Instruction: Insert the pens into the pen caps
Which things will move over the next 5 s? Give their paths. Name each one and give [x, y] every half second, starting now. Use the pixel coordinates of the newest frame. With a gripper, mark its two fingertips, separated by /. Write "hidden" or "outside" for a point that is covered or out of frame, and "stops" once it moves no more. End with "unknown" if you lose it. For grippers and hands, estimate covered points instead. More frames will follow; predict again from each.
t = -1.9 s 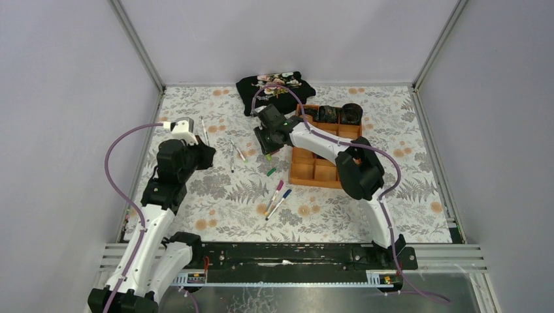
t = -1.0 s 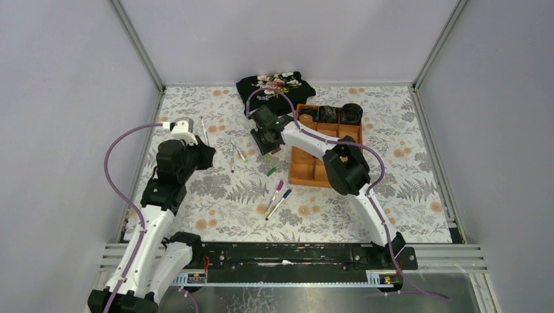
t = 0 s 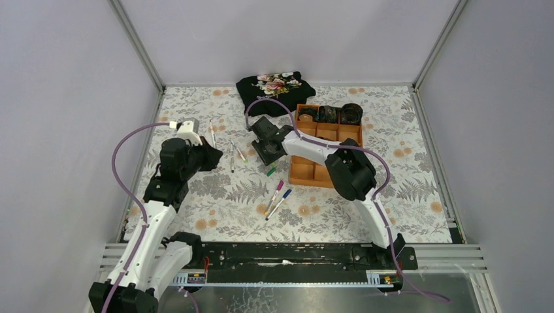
white pen with light green tip: [213, 136] [230, 144] [249, 147] [255, 150] stops
light green pen cap: hidden hidden [266, 141] [260, 132] [258, 129] stops
robot's left gripper: [220, 151]/[221, 151] [236, 158]/[237, 158] [256, 164]/[257, 164] [262, 169]/[263, 169] stops
robot's right gripper: [266, 163]/[271, 160] [271, 166]/[271, 166] [267, 138]/[267, 138] [262, 126]/[262, 126] [259, 125]/[259, 125] stops

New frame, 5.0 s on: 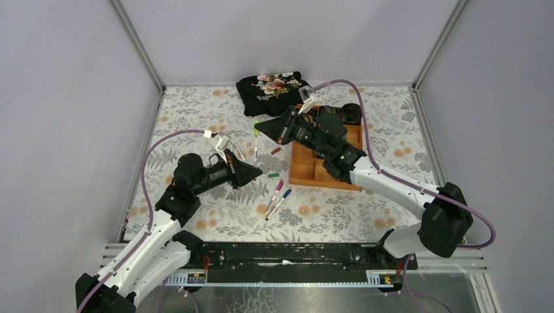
white pen with light green tip: [256, 151] [256, 151] [256, 151] [257, 152] [257, 152] [259, 156] [258, 152] [257, 157] [258, 163] [261, 171] [256, 161]
light green pen cap: [256, 128] [256, 128] [255, 129] [256, 130] [256, 135] [260, 141] [257, 137] [256, 142] [257, 148] [262, 155] [257, 146]
robot's right gripper: [257, 124]/[257, 124] [257, 124]/[257, 124] [256, 124]/[256, 124] [256, 124]/[256, 124] [257, 132]/[257, 132] [260, 139]/[260, 139] [260, 149]/[267, 145] [251, 135]/[256, 129] [253, 141]/[253, 141] [257, 149]/[258, 149] [261, 171]/[271, 164]

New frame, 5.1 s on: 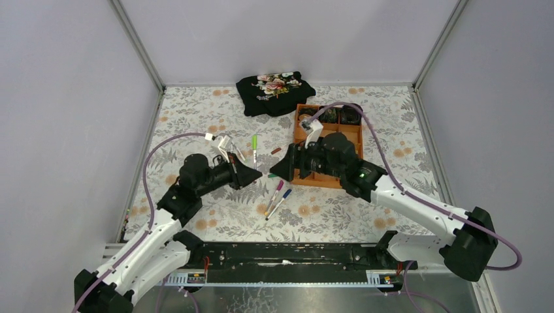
white pen with light green tip: [255, 156] [260, 179] [265, 196] stops
light green pen cap: [255, 142] [260, 166] [267, 182] [272, 183] stops
white pen with dark green tip: hidden hidden [232, 159] [232, 159] [232, 159] [230, 159] [228, 149] [254, 156] [270, 168] [270, 170] [247, 153]
robot's left gripper: [262, 173]/[262, 173] [262, 201]/[263, 201] [262, 206]/[266, 206] [247, 174]/[259, 172] [227, 159]/[234, 157] [228, 161]/[230, 161] [226, 161]/[227, 160] [267, 162]/[267, 163] [271, 169]/[271, 170] [271, 170]/[273, 173] [257, 157]/[258, 157]
robot's right gripper: [270, 169]/[283, 162] [298, 167]/[315, 165] [301, 170]/[317, 168] [302, 168]/[319, 166] [300, 165]/[317, 163] [297, 167]/[314, 164] [294, 164]/[311, 163] [284, 151]/[298, 151] [273, 150]/[279, 151] [271, 152]/[271, 152] [265, 153]/[273, 152]

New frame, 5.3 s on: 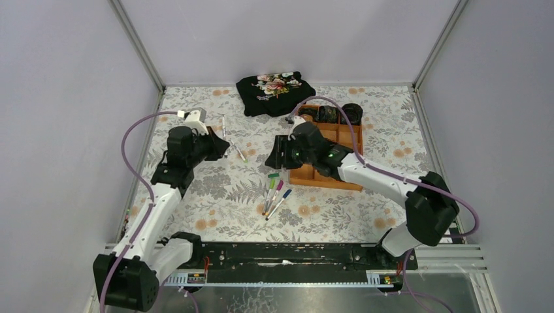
white pen with dark green tip: [224, 136] [217, 135] [215, 134] [215, 134] [215, 133] [215, 133] [215, 134] [237, 142] [259, 153] [266, 156] [265, 155]
dark green pen cap: [274, 175] hidden hidden hidden [270, 172] [270, 172] [270, 172] [272, 158] [276, 133] stops
robot's left gripper: [227, 142]/[228, 142] [218, 141]/[219, 141] [218, 141]/[219, 141] [218, 141]/[219, 141] [218, 141]/[219, 141] [217, 141]/[219, 141] [217, 141]/[218, 141] [234, 146]/[235, 146] [263, 161]/[264, 162] stops
robot's right gripper: [266, 162]/[278, 161] [269, 174]/[279, 174] [268, 176]/[277, 176] [265, 172]/[275, 173] [269, 168]/[275, 167] [267, 169]/[275, 168] [269, 170]/[271, 170] [268, 164]/[270, 164] [279, 120]/[281, 120] [274, 118]/[275, 119] [274, 123]/[276, 123]

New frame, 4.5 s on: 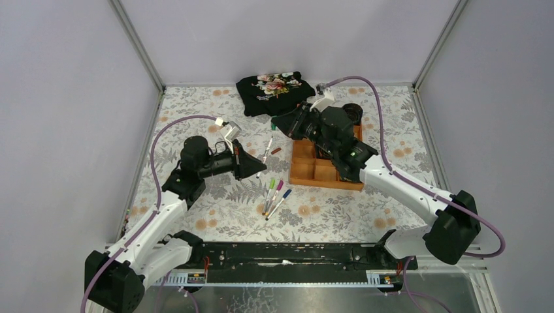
white pen with dark green tip: [266, 156] [265, 155] [265, 155] [265, 155] [265, 155] [265, 156] [263, 161] [262, 158] [262, 157] [263, 163] [264, 171]
dark green pen cap: [274, 125] [274, 130] [274, 129] [274, 130] [273, 131] [272, 134] [269, 142] [267, 140] [267, 140] [269, 147] [270, 153]
robot's right gripper: [274, 119]/[275, 119] [274, 123]/[276, 123] [274, 122]/[275, 122] [273, 123]/[275, 123] [272, 124]/[273, 124] [272, 128]/[273, 128] [270, 141]/[271, 141] [269, 140]/[280, 140] [261, 132]/[265, 131] [263, 142]/[264, 142] [263, 148]/[264, 147]

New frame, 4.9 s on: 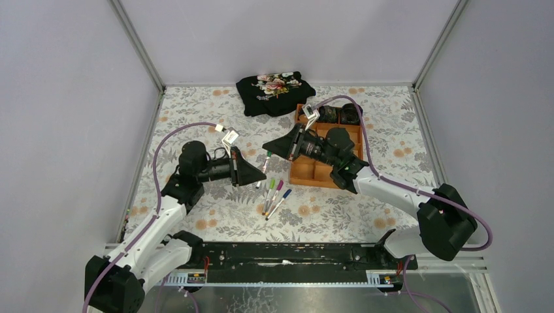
white pen with dark green tip: [264, 170] [262, 172] [261, 176] [260, 172] [257, 178] [259, 190] [261, 195] stops
dark green pen cap: [270, 152] [268, 155] [267, 159] [265, 155] [261, 162] [262, 175] [262, 181] stops
robot's left gripper: [266, 172]/[266, 173] [265, 174]/[265, 174] [264, 179]/[264, 179] [262, 184]/[262, 184] [258, 188]/[259, 188] [256, 199]/[258, 199] [236, 163]/[254, 159] [192, 146]/[216, 138] [183, 145]/[208, 138] [182, 146]/[208, 138] [190, 146]/[213, 140]
robot's right gripper: [263, 147]/[264, 147] [262, 150]/[262, 150] [260, 156]/[261, 156] [262, 162]/[264, 162] [281, 172]/[299, 166] [295, 182]/[314, 180] [285, 172]/[303, 168] [257, 160]/[270, 156] [240, 150]/[249, 146] [235, 152]/[241, 148] [245, 151]/[245, 151]

